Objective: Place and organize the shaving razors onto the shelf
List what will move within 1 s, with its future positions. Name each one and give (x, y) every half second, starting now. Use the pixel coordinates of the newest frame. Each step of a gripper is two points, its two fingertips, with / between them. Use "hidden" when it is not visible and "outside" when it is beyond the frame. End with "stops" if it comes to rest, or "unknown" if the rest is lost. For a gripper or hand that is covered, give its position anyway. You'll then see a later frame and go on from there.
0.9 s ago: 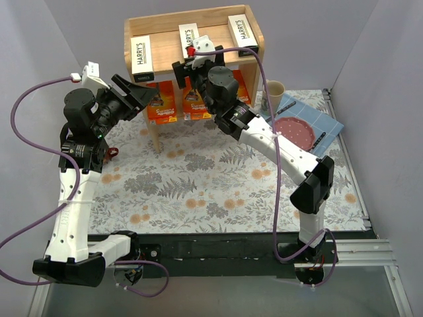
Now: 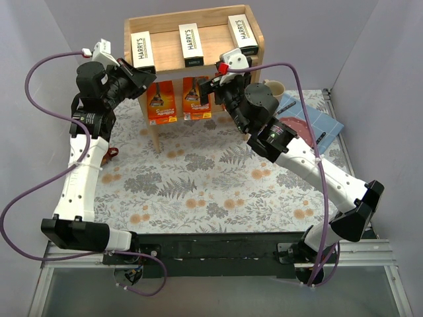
robot's left gripper: (153, 75)/(154, 75) (148, 72)/(150, 71) (154, 109)/(173, 110)
robot's right gripper: (199, 77)/(226, 65) (210, 88)/(235, 75) (229, 132)/(248, 113)

